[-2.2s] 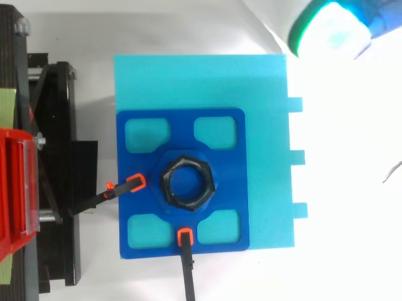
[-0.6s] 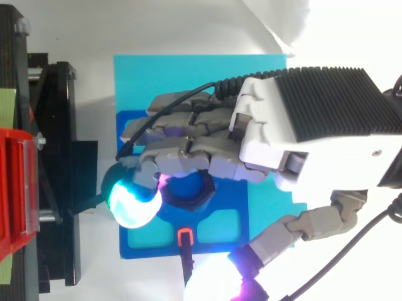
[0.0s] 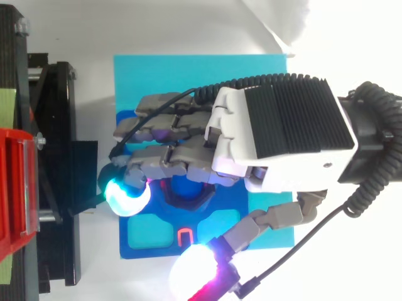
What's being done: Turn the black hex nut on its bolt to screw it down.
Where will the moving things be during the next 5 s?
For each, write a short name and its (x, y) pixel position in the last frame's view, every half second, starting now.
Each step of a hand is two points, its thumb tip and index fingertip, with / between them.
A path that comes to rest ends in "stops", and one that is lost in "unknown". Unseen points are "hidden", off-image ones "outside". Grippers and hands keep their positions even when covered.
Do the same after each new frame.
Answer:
five-fingered robot hand: (187, 277)/(129, 202) (196, 276)/(135, 203) (206, 267)/(142, 202) (217, 258)/(148, 201) (226, 245)/(155, 195) (234, 218)/(160, 166) (253, 182)/(190, 135) (234, 218)/(160, 168) (219, 248)/(142, 197) (210, 268)/(140, 220) (212, 264)/(148, 220)

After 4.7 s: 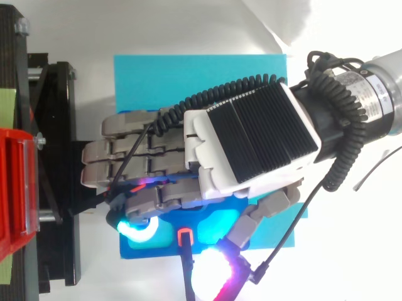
five-fingered robot hand: (206, 276)/(140, 230) (216, 255)/(153, 213) (227, 229)/(153, 194) (243, 202)/(165, 170) (244, 203)/(164, 174) (234, 225)/(153, 195) (224, 246)/(143, 216) (222, 245)/(144, 217) (226, 237)/(150, 210) (238, 214)/(156, 194) (255, 188)/(167, 172)

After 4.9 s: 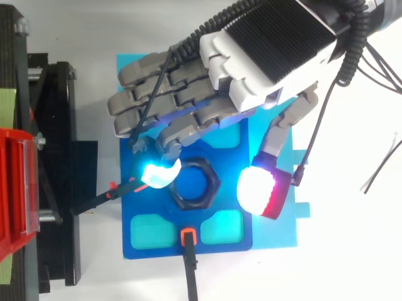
five-fingered robot hand: (252, 192)/(163, 176) (265, 171)/(184, 156) (259, 202)/(171, 190) (240, 227)/(158, 213) (227, 243)/(148, 229) (235, 228)/(152, 217) (241, 213)/(156, 206) (247, 198)/(157, 194) (257, 177)/(165, 173) (266, 157)/(183, 151) (269, 175)/(181, 171)

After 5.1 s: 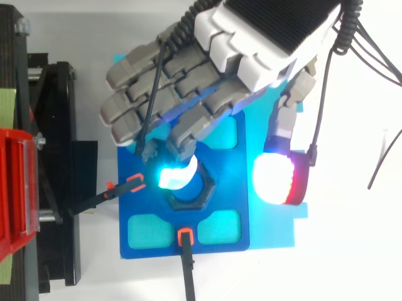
five-fingered robot hand: (269, 180)/(179, 177) (234, 240)/(145, 240) (230, 228)/(149, 228) (227, 216)/(153, 216) (233, 199)/(153, 201) (245, 172)/(159, 176) (257, 148)/(173, 150) (268, 150)/(185, 155) (262, 181)/(175, 190) (230, 198)/(142, 197) (198, 215)/(109, 203)

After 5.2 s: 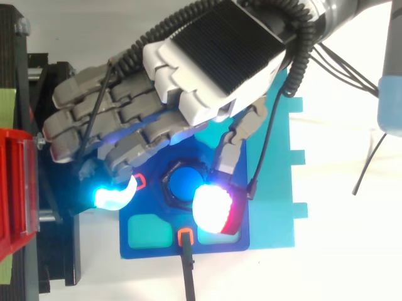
five-fingered robot hand: (208, 210)/(117, 198) (220, 197)/(138, 176) (200, 213)/(117, 184) (201, 230)/(121, 195) (201, 246)/(125, 207) (202, 259)/(129, 216) (209, 256)/(131, 218) (217, 245)/(138, 208) (229, 221)/(149, 194) (236, 206)/(149, 186) (237, 207)/(148, 186)

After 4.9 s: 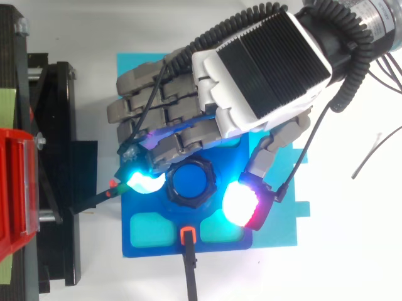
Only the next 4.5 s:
five-fingered robot hand: (237, 204)/(148, 183) (236, 217)/(149, 195) (236, 225)/(151, 205) (237, 229)/(153, 213) (238, 232)/(155, 222) (237, 228)/(155, 216) (227, 217)/(146, 197) (214, 220)/(134, 195) (215, 233)/(137, 212) (217, 223)/(146, 210)

